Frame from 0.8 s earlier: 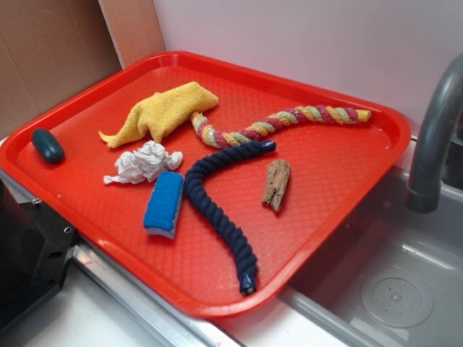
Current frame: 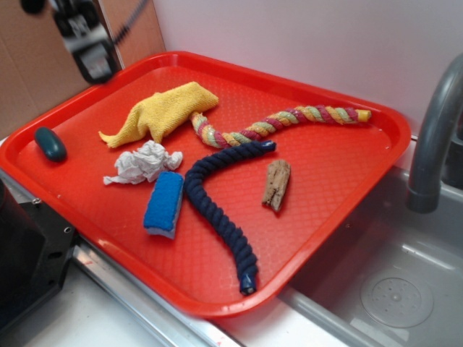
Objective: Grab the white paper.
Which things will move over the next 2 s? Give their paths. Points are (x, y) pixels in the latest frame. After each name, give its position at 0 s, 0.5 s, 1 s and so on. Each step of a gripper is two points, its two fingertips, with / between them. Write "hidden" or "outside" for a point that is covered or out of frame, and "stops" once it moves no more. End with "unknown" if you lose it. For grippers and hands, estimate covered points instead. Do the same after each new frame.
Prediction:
blue sponge: (164, 204) (173, 203) (189, 201) stops
robot's right gripper: (95, 44)/(110, 72) (160, 141)/(158, 179) (151, 157)/(151, 180) (93, 93)/(99, 101) outside

